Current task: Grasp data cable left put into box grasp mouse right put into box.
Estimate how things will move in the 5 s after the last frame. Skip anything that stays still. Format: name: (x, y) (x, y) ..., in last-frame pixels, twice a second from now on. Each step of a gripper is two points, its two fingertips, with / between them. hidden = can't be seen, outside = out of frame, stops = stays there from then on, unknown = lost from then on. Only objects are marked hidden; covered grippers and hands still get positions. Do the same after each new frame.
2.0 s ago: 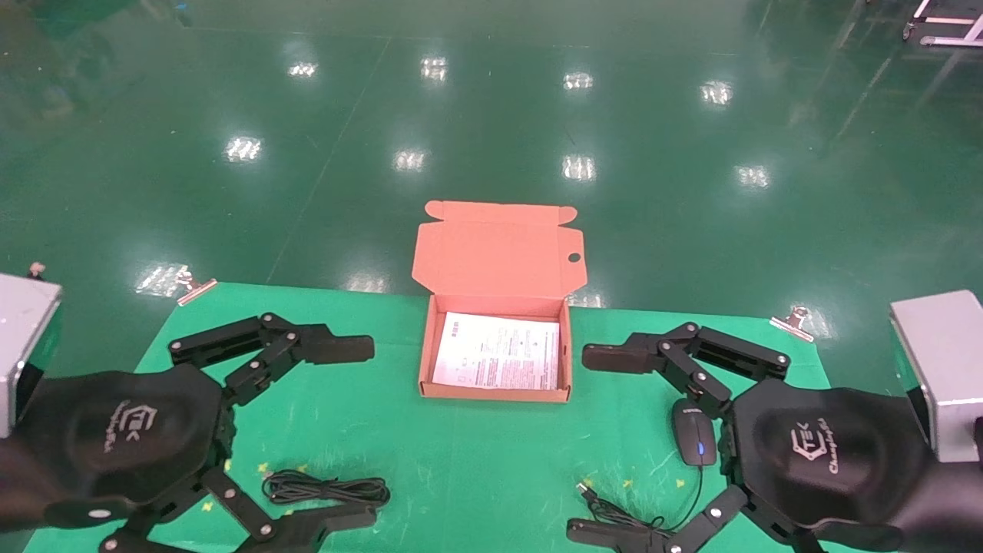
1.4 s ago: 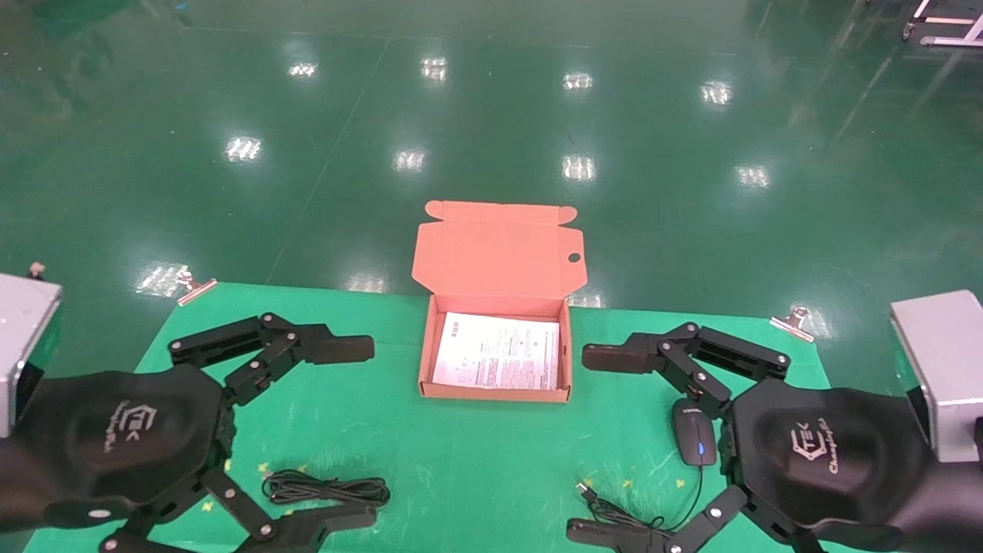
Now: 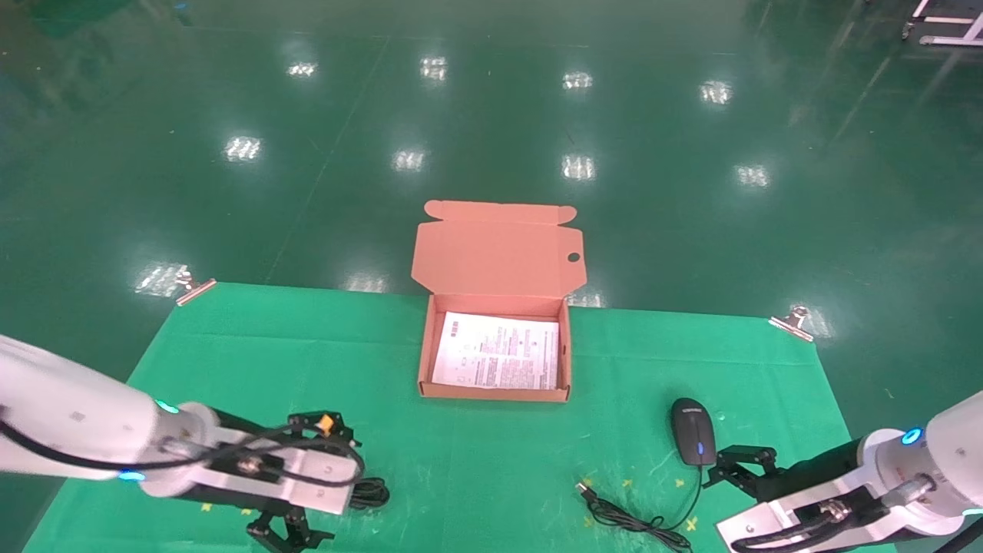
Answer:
coiled black data cable: (326, 490) (326, 490) (326, 490) (326, 490) (326, 490) (323, 480) (319, 464) (315, 447) (327, 250) (372, 150) (369, 139)
black wired mouse: (693, 432) (693, 432) (693, 432) (693, 432) (693, 432) (694, 430) (696, 426) (699, 422) (679, 270) (545, 200) (511, 212)
robot's left gripper: (324, 539)/(349, 467) (318, 535)/(330, 470) (324, 529)/(323, 470) (324, 528)/(320, 470) (325, 522)/(321, 468) (327, 517)/(324, 478) (328, 506)/(327, 489) (314, 439)/(313, 432) (321, 263)/(319, 256) (356, 160)/(353, 152) (353, 149)/(351, 140)
robot's right gripper: outside/(711, 502) outside/(695, 485) outside/(669, 493) outside/(658, 504) outside/(657, 506) outside/(655, 515) (656, 545)/(654, 528) (688, 463)/(688, 458) (669, 219)/(671, 214) (553, 105)/(554, 99) (508, 104)/(509, 99)

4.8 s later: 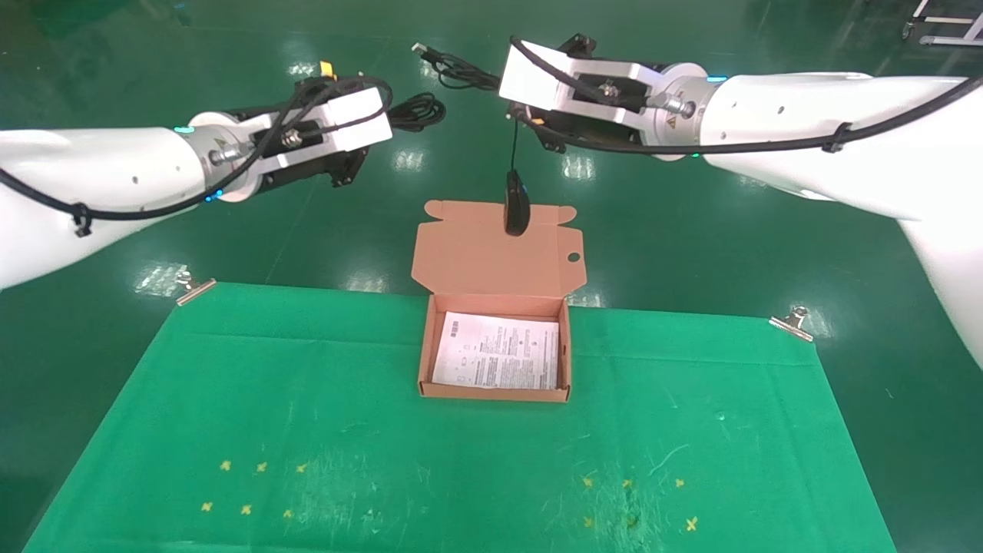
coiled black data cable: (387, 124) (341, 160) (297, 167) (253, 175) (263, 179) (323, 212) (434, 265) (501, 296) (498, 314) (496, 324) (496, 324)
black wired mouse: (516, 204) (502, 223) (480, 282) (458, 341) (467, 349) (467, 352) stops
robot's left gripper: (363, 143)/(360, 134) (318, 170)/(315, 162) (241, 187)/(238, 179) (230, 189)/(227, 181) (235, 192)/(232, 184) (309, 224)/(307, 216) (437, 273)/(436, 266) (487, 305)/(488, 299) (485, 312)/(486, 305) (480, 267)/(480, 249) (447, 215)/(440, 175)
robot's right gripper: (516, 96)/(517, 90) (501, 142)/(502, 137) (473, 224)/(474, 219) (492, 291)/(493, 288) (509, 323)/(511, 318) (533, 279)/(539, 264) (631, 215)/(652, 176) (679, 222)/(714, 160) (688, 223)/(724, 156) (699, 199)/(737, 129) (715, 199)/(750, 124)

